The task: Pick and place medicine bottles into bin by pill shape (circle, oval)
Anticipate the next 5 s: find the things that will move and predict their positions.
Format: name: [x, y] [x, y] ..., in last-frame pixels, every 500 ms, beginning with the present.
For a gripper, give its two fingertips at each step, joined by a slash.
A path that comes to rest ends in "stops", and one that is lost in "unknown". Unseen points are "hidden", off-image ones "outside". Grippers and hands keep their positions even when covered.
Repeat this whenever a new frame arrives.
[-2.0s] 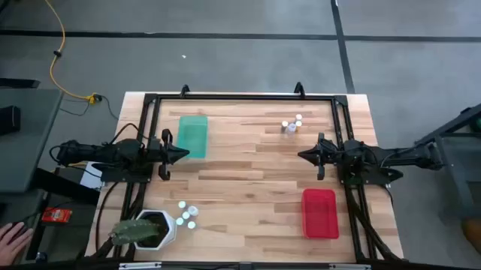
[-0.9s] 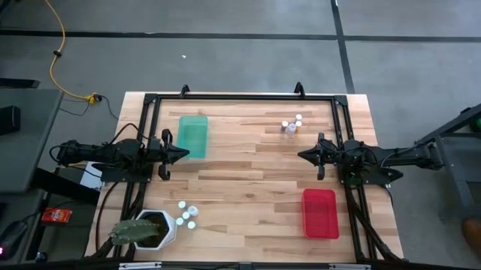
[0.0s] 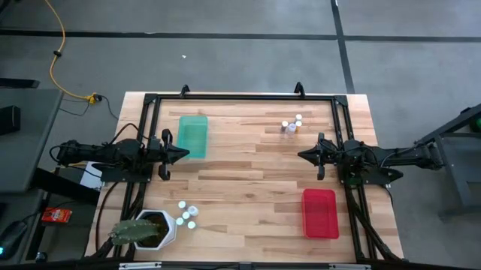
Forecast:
robot's left gripper: [189, 152]/[189, 153] [189, 152]/[189, 153] [189, 152]/[189, 153] [189, 152]/[189, 153] [189, 152]/[189, 153] [189, 152]/[189, 153] [189, 152]/[189, 153] [189, 152]/[189, 153] [186, 147]/[186, 147] [200, 153]/[199, 164] [193, 183]/[189, 194]

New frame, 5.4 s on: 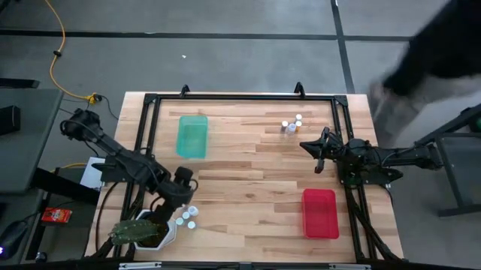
robot's left gripper: [188, 195]/[182, 206] [186, 198]/[180, 208] [191, 190]/[189, 202] [185, 195]/[189, 205] [181, 197]/[186, 207] [180, 198]/[184, 208] [180, 198]/[184, 208] [178, 196]/[182, 206] [180, 198]/[182, 203] [198, 170]/[199, 176] [217, 151]/[217, 158]

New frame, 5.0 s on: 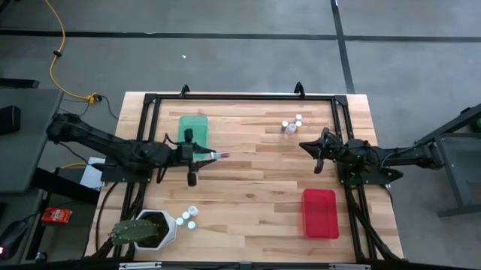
white-capped bottle of pink pills: [219, 155] [220, 143] [208, 132] hidden hidden hidden [195, 130] stops
robot's left gripper: [217, 151]/[217, 158] [215, 145]/[216, 151] [201, 122]/[204, 127] [191, 126]/[194, 131] [191, 127]/[194, 131] [191, 126]/[194, 132] [203, 100]/[208, 107] [211, 116]/[212, 125] [216, 123]/[216, 133] [219, 127]/[219, 136] [219, 127]/[219, 136]
robot's right gripper: [299, 144]/[299, 144] [299, 146]/[299, 146] [299, 145]/[299, 145] [299, 145]/[299, 145] [299, 145]/[299, 145] [299, 145]/[299, 145] [300, 142]/[300, 142] [299, 129]/[303, 122] [288, 122]/[294, 116] [282, 125]/[287, 120] [283, 129]/[288, 123]

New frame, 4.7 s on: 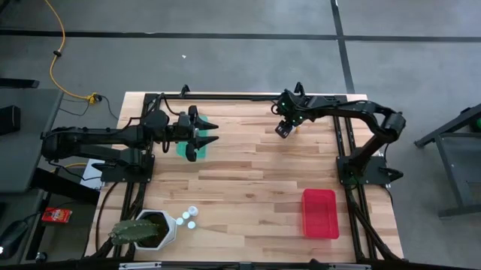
white-capped bottle of magenta pills: hidden hidden hidden hidden [265, 126] [249, 140] [247, 140] [246, 142] [246, 143] [244, 142] [241, 136]
robot's left gripper: [219, 127]/[219, 136] [219, 127]/[219, 136] [219, 127]/[219, 137] [219, 127]/[219, 137] [222, 130]/[223, 138] [236, 135]/[236, 143] [242, 138]/[243, 147] [243, 143]/[242, 153] [243, 143]/[243, 151] [243, 144]/[243, 149] [240, 137]/[241, 142]
robot's right gripper: [282, 128]/[287, 122] [282, 127]/[286, 122] [282, 127]/[287, 122] [283, 124]/[286, 121] [262, 128]/[263, 124] [251, 141]/[252, 136] [249, 142]/[250, 137] [248, 145]/[248, 140] [248, 145]/[248, 140] [248, 145]/[247, 140] [251, 141]/[251, 133]

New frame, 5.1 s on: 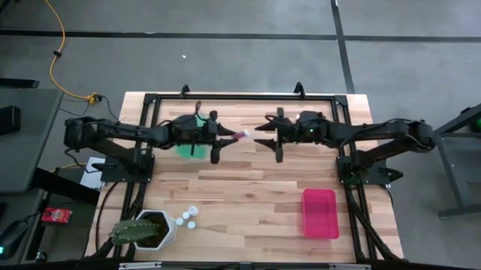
white-capped bottle of magenta pills: [240, 135] [211, 132] [196, 141] [189, 139] [189, 140] [189, 141] hidden hidden hidden hidden hidden
robot's left gripper: [237, 135]/[237, 140] [207, 133]/[209, 137] [191, 143]/[194, 146] [185, 141]/[189, 143] [186, 142]/[191, 144] [196, 131]/[203, 136] [207, 127]/[212, 134] [213, 131]/[218, 139] [229, 151]/[231, 161] [234, 150]/[235, 159] [234, 146]/[236, 155]
robot's right gripper: [255, 139]/[256, 129] [273, 138]/[276, 127] [276, 144]/[279, 134] [275, 144]/[279, 135] [275, 142]/[280, 134] [275, 140]/[279, 132] [273, 134]/[278, 125] [272, 132]/[277, 123] [271, 142]/[274, 131] [276, 128]/[283, 120] [292, 119]/[301, 116]

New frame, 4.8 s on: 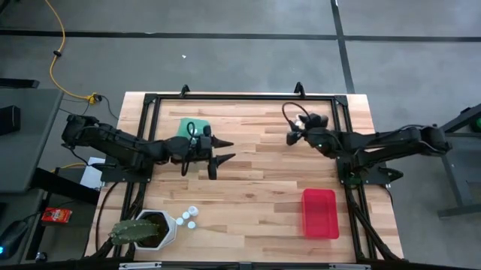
wide bottle with bluish-white cap: [291, 130] hidden hidden hidden hidden hidden hidden hidden hidden hidden [243, 146]
robot's left gripper: [234, 144]/[236, 154] [234, 147]/[235, 157] [233, 152]/[234, 162] [233, 152]/[234, 162] [233, 153]/[234, 162] [233, 153]/[234, 162] [233, 153]/[234, 162] [233, 152]/[234, 162] [233, 153]/[234, 162] [229, 145]/[231, 154] [222, 139]/[224, 147]
robot's right gripper: [289, 120]/[298, 116] [286, 121]/[295, 118] [285, 127]/[294, 124] [285, 128]/[294, 125] [280, 129]/[289, 125] [283, 130]/[292, 126] [284, 130]/[291, 128] [281, 127]/[288, 125] [282, 128]/[288, 126] [274, 126]/[278, 123] [245, 142]/[247, 137]

